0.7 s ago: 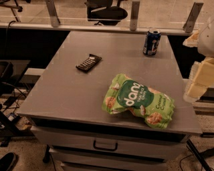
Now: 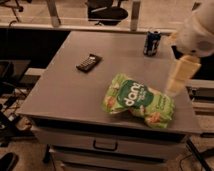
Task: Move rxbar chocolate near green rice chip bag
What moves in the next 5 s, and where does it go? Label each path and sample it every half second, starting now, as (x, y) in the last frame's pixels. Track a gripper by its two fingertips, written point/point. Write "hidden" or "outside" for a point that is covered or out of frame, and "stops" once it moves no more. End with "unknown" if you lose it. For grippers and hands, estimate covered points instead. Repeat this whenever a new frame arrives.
black chocolate rxbar: (89, 63) (89, 63) (89, 63) (89, 63) (89, 63) (89, 63) (89, 63) (89, 63) (90, 64) (92, 67) (96, 71)
robot gripper: (170, 95)/(165, 42) (142, 84)/(136, 40) (124, 73)/(114, 36) (112, 66)/(99, 34) (105, 68)/(89, 39) (102, 72)/(83, 46) (101, 74)/(80, 51) (97, 73)/(81, 59) (94, 70)/(84, 62) (94, 70)/(87, 64) (98, 74)/(92, 67)

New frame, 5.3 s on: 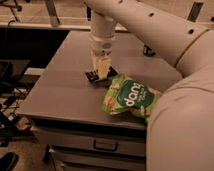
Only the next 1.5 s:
black chocolate rxbar: (101, 74) (101, 80) (97, 83) (97, 87)
robot gripper: (103, 78)/(97, 71) (103, 85)/(98, 77) (99, 88)/(95, 80) (99, 94)/(93, 71)

